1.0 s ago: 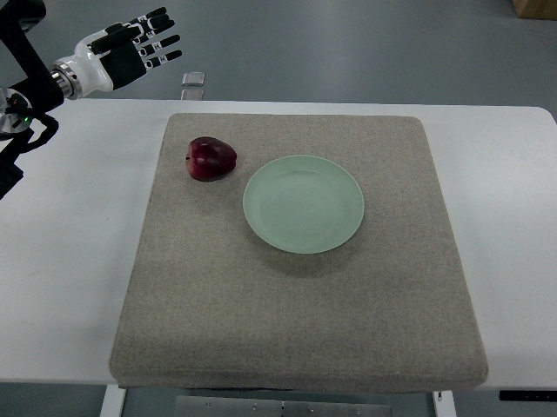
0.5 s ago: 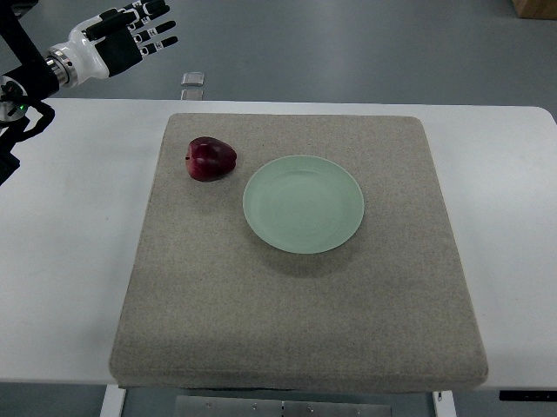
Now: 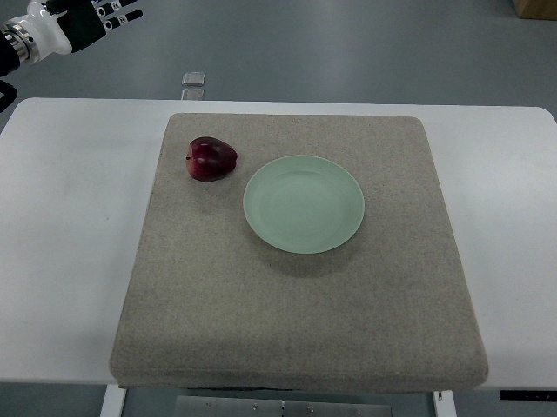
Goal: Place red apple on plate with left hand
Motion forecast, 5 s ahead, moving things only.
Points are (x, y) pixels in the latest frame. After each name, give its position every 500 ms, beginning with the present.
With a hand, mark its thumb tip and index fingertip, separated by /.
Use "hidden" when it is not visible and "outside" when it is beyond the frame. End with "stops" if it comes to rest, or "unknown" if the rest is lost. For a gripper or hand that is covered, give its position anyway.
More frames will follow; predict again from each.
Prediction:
red apple: (211, 159) (211, 159) (211, 159) (211, 159) (211, 159) (211, 159) (211, 159) (210, 159) (210, 153) (250, 143) (295, 177)
black and white robot hand: outside (167, 34)/(158, 1) (200, 86)/(209, 34) (209, 143)/(232, 90) (201, 174)/(230, 125) (202, 178)/(234, 129) (203, 182)/(238, 132) (203, 183)/(233, 143) (205, 178)/(232, 139) (242, 170)/(276, 130) (282, 205)/(323, 166)

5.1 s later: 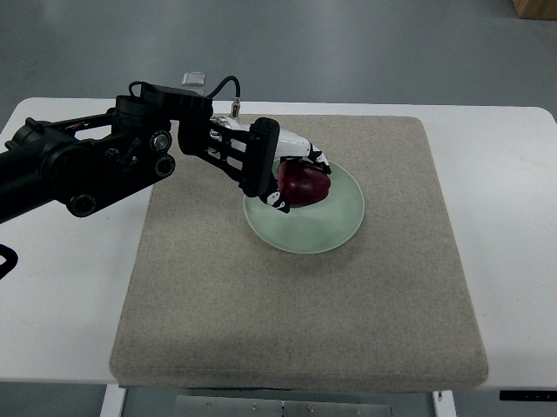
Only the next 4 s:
red apple: (303, 182) (301, 195) (297, 197) stops
black and white robot hand: (289, 211)/(331, 172) (287, 223)/(329, 185) (286, 216)/(328, 172) (281, 175)/(316, 117) (243, 91)/(246, 37) (201, 63)/(194, 29) (162, 24)/(153, 8) (154, 24)/(165, 18) (149, 22)/(165, 21)

